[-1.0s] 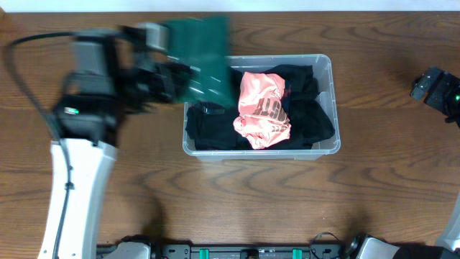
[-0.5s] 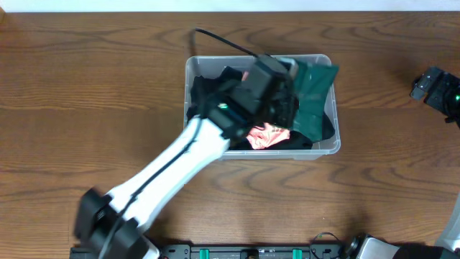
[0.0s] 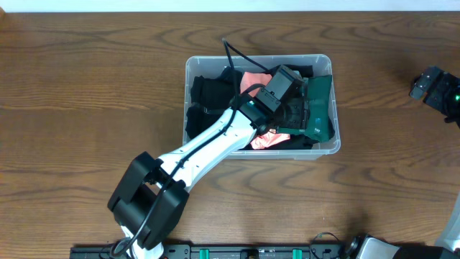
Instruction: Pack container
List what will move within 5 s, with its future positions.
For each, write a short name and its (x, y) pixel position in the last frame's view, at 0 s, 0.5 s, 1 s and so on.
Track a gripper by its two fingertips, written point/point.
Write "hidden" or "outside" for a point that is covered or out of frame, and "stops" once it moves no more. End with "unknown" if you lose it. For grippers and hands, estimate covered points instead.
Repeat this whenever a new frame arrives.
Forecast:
left gripper: (308, 112)/(303, 116) (304, 102)/(297, 126) (304, 109)/(293, 132) (187, 46)/(187, 73) (135, 70)/(144, 99) (139, 113)/(146, 144) (144, 155)/(149, 188) (145, 172)/(150, 206) (145, 172)/(150, 206) (145, 172)/(150, 206) (147, 168)/(142, 195)
right gripper: (411, 95)/(415, 81) (407, 95)/(411, 79) (400, 94)/(405, 77) (349, 89)/(349, 66) (342, 104)/(341, 79) (342, 148)/(341, 121) (341, 191)/(341, 163) (336, 168)/(370, 156) (329, 147)/(374, 140) stops

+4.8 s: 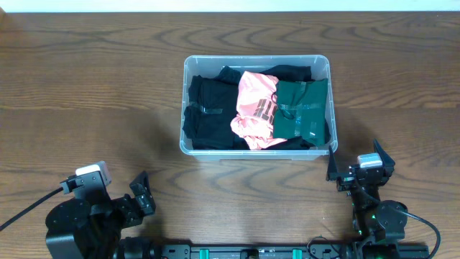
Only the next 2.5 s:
left gripper: (145, 172)/(150, 206) (149, 161)/(129, 178) (152, 148)/(116, 156) (153, 142)/(113, 149) stops

